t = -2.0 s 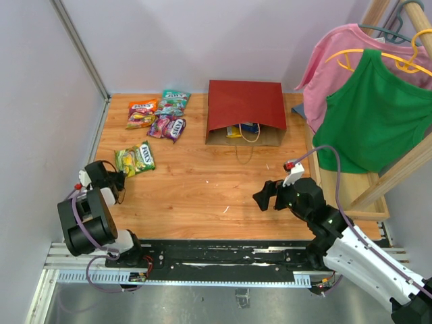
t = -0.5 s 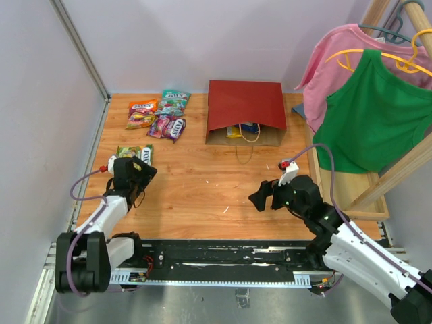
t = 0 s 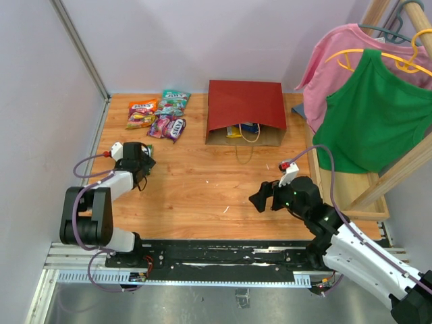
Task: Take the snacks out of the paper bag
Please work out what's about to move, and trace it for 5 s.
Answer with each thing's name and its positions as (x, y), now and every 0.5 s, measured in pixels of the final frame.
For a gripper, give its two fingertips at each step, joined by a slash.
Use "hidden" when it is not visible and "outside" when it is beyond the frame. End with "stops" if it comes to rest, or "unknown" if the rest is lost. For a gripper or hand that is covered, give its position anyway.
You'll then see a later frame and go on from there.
yellow-green Fox's candy packet: (134, 156) (132, 155) (129, 151) stops
robot's left gripper: (137, 176)/(149, 163) (133, 170)/(145, 157) (129, 161)/(140, 150) (147, 142)/(167, 134) (161, 147)/(180, 142) (163, 148)/(182, 144) (164, 155)/(182, 151) stops
robot's right gripper: (250, 197)/(269, 191) (250, 198)/(269, 191) (253, 198)/(273, 191) (249, 200)/(269, 194) (246, 183)/(266, 180) (236, 155)/(248, 156) (236, 142)/(243, 147) (232, 131)/(238, 137) (233, 134)/(238, 139) (231, 131)/(236, 137) (234, 134)/(235, 135)

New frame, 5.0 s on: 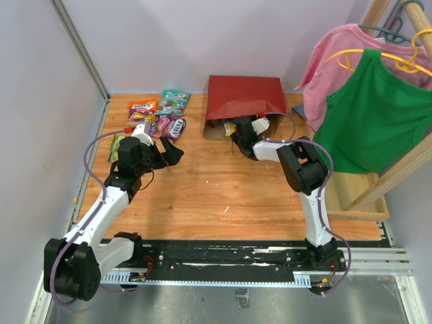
small yellow snack packet: (230, 126) (233, 132) (235, 140) (235, 139) (235, 139) (234, 139) (234, 139) (235, 141) (242, 156) (254, 171) (252, 184)
robot's right gripper: (235, 134)/(235, 135) (239, 141)/(240, 141) (242, 147)/(242, 148) (236, 139)/(250, 151) (246, 153)/(256, 163) (237, 148)/(241, 153) (239, 148)/(241, 152) (243, 147)/(243, 147) (248, 162)/(249, 162) (259, 172)/(259, 173) (266, 187)/(267, 187)

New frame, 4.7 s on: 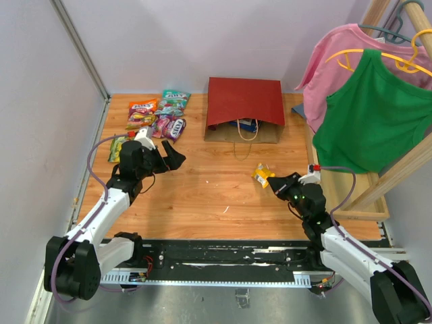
small yellow snack packet: (263, 176) (243, 190) (192, 190) (165, 169) hidden (159, 157) (159, 157) hidden (159, 157) hidden hidden
robot's left gripper: (167, 160)/(184, 157) (167, 157)/(183, 153) (163, 155)/(180, 151) (155, 150)/(172, 146) (152, 150)/(170, 145) (154, 151)/(171, 147) (174, 166)/(190, 163) (201, 155)/(218, 153) (213, 149)/(215, 149) (233, 150)/(233, 150) (247, 130)/(254, 132)
robot's right gripper: (268, 178)/(269, 178) (254, 195)/(254, 196) (204, 193)/(205, 193) (175, 168)/(176, 168) (163, 156)/(169, 159) (176, 183)/(192, 182) (222, 204)/(238, 202) (245, 196)/(262, 197) (256, 197)/(269, 198) (257, 199)/(271, 199) (260, 199)/(274, 199)

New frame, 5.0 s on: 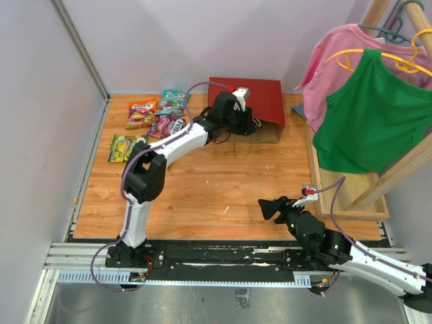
red paper bag: (244, 110) (245, 109) (245, 109) (242, 108) (242, 108) (242, 108) (242, 108) (242, 108) (246, 108) (253, 111) (254, 114)
blue Doritos bag: (246, 119) (246, 119) (246, 119) (244, 117) (243, 117) (242, 117) (242, 117) (242, 116) (247, 117) (257, 125) (262, 139)
pink candy packet: hidden hidden hidden (216, 119) (216, 118) (216, 118) (216, 118) (217, 118) (221, 121) (227, 127) (230, 132)
robot's left gripper: (247, 128)/(255, 130) (245, 107)/(261, 111) (242, 109)/(259, 114) (234, 105)/(250, 109) (236, 103)/(252, 106) (237, 105)/(253, 108) (238, 104)/(254, 106) (239, 103)/(255, 105) (241, 103)/(257, 105) (240, 107)/(255, 109) (214, 123)/(230, 126)
robot's right gripper: (260, 199)/(274, 199) (259, 200)/(273, 200) (254, 200)/(271, 199) (244, 153)/(257, 155) (241, 134)/(248, 137) (247, 123)/(254, 129) (248, 126)/(253, 131) (248, 125)/(253, 130) (260, 126)/(261, 126) (271, 129)/(271, 129) (271, 147)/(271, 147)

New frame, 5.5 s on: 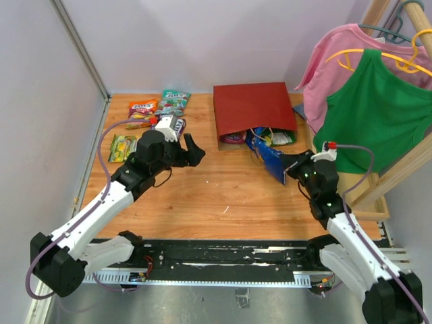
blue Doritos bag: (266, 153) (267, 166) (257, 176) (229, 181) (195, 185) (197, 184) (212, 181) (216, 180) (214, 178) (212, 177) (211, 179)
robot's left gripper: (186, 151)/(204, 151) (168, 155)/(187, 153) (160, 161)/(180, 158) (152, 164)/(172, 160) (141, 163)/(162, 158) (147, 166)/(168, 160) (158, 168)/(178, 164) (172, 173)/(190, 170) (172, 172)/(190, 169) (176, 176)/(193, 172) (214, 202)/(214, 202)
robot's right gripper: (281, 155)/(282, 155) (281, 166)/(282, 166) (265, 168)/(266, 168) (207, 180)/(207, 180) (180, 168)/(180, 168) (227, 192)/(228, 192) (246, 174)/(265, 180) (231, 186)/(233, 186) (239, 176)/(239, 176) (223, 195)/(225, 195) (246, 174)/(252, 173)

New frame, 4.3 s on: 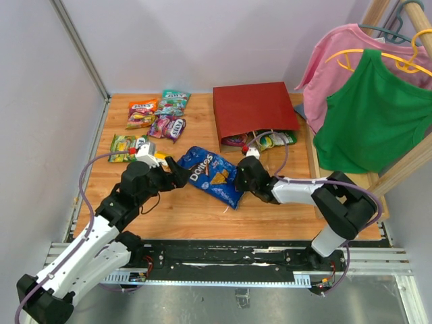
green snack packet: (275, 138) (275, 138) (275, 138) (275, 138) (275, 138) (275, 138) (275, 138) (274, 138) (273, 141) (273, 154) (273, 174)
robot's left gripper: (173, 174)/(190, 170) (202, 191)/(208, 191) (217, 202)/(217, 202) (209, 192)/(209, 192) (198, 191)/(198, 191) (189, 194)/(199, 194) (183, 197)/(196, 196) (182, 196)/(196, 196) (183, 196)/(196, 196) (182, 195)/(195, 195) (185, 192)/(199, 192)
robot's right gripper: (233, 184)/(233, 184) (230, 181)/(236, 179) (260, 182)/(266, 181) (263, 182)/(271, 181) (275, 161)/(283, 165) (272, 155)/(276, 161) (270, 140)/(274, 149) (271, 142)/(273, 146) (272, 144)/(272, 145) (273, 152)/(274, 153) (279, 173)/(279, 173)

